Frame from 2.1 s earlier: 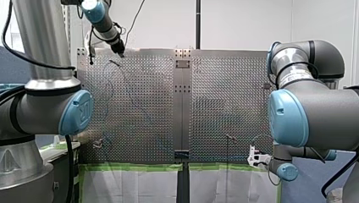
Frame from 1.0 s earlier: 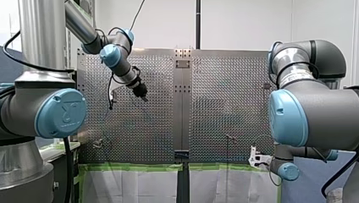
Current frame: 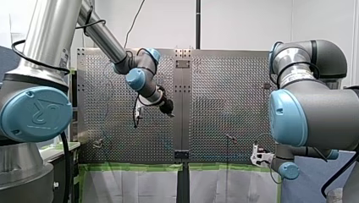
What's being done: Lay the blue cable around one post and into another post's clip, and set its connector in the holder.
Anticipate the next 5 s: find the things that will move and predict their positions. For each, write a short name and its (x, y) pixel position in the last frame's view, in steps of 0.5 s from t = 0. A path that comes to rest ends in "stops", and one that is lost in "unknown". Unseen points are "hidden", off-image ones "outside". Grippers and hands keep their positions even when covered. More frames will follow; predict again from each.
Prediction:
robot's left gripper: (172, 111) (184, 109) (178, 107) (179, 115) (177, 134) (180, 141) (174, 160) (174, 170) (174, 164) (177, 154) (178, 155)

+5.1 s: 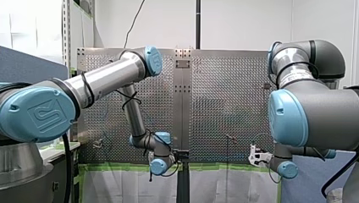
blue cable: (150, 122) (150, 122) (150, 122) (150, 122) (150, 122) (150, 122) (151, 122) (155, 121) (159, 120) (160, 119) (160, 117)
robot's left gripper: (177, 155) (178, 153) (180, 153) (180, 153) (180, 153) (179, 154) (184, 154) (195, 151) (202, 151) (205, 147) (207, 140)
robot's right gripper: (259, 154) (258, 154) (260, 154) (261, 154) (261, 154) (261, 154) (264, 154) (273, 147) (277, 141) (276, 143) (280, 135)

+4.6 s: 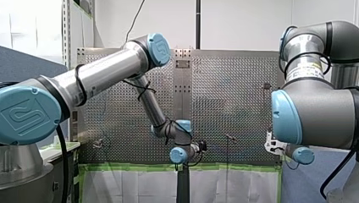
robot's left gripper: (206, 145) (206, 139) (204, 136) (204, 139) (201, 140) (198, 139) (196, 138) (197, 140) stops
robot's right gripper: (276, 142) (281, 133) (282, 129) (279, 130) (276, 135) (276, 135) stops

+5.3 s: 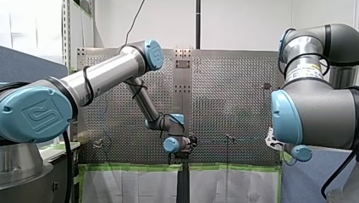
robot's left gripper: (197, 142) (201, 143) (208, 148) (214, 142) (220, 141) (219, 140) (219, 140) (219, 140) (215, 138) (209, 127) (205, 120)

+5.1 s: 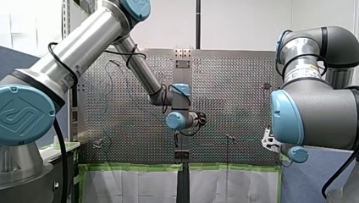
blue cable: (160, 117) (160, 117) (160, 117) (160, 117) (160, 117) (160, 117) (160, 118) (160, 116) (162, 110) (165, 105) (168, 103)
robot's left gripper: (205, 119) (200, 112) (193, 105) (181, 102) (166, 112) (159, 122) (157, 126) stops
robot's right gripper: (273, 140) (272, 140) (272, 140) (271, 140) (272, 140) (272, 132) (263, 122) (253, 112) (254, 100) (256, 87) (268, 76)

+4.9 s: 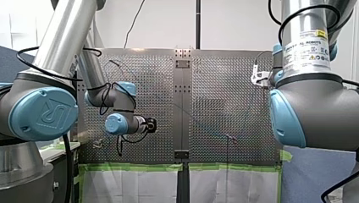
robot's right gripper: (267, 79) (269, 81) (274, 83) (272, 88) (270, 87) (269, 85) stops

